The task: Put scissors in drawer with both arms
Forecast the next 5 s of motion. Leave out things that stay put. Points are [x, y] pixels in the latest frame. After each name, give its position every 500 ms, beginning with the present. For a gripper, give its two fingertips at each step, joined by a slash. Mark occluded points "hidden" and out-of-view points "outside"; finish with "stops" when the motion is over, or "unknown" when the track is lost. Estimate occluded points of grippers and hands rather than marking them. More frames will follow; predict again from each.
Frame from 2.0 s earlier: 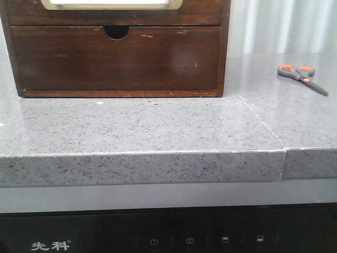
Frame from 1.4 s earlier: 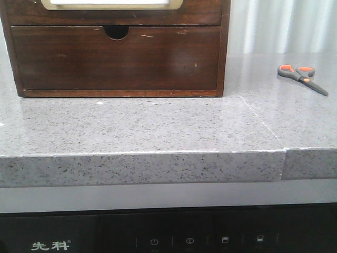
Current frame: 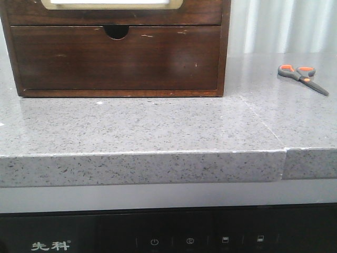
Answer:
wooden drawer with white handle: [115, 12] [115, 12] [115, 12] [115, 12] [115, 12] [115, 12] [116, 12] [119, 15] [122, 17] [124, 19] [126, 22]
left gripper: outside outside outside outside outside outside [63, 32]/[60, 0] [53, 28]/[50, 0] [43, 24]/[41, 0] [34, 32]/[31, 0] [26, 51]/[21, 0]

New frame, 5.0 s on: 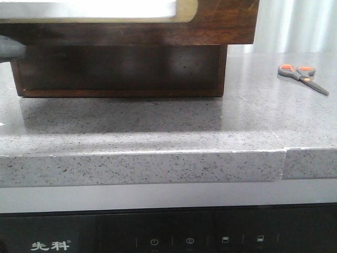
grey and orange scissors: [302, 77] [302, 77] [302, 77] [302, 77] [302, 77] [302, 77] [302, 77] [302, 77] [302, 77] [301, 77] [304, 49]
right gripper: outside outside outside outside outside outside outside [311, 67]/[336, 62] [306, 79]/[333, 75] [310, 84]/[323, 82] [317, 60]/[324, 59]

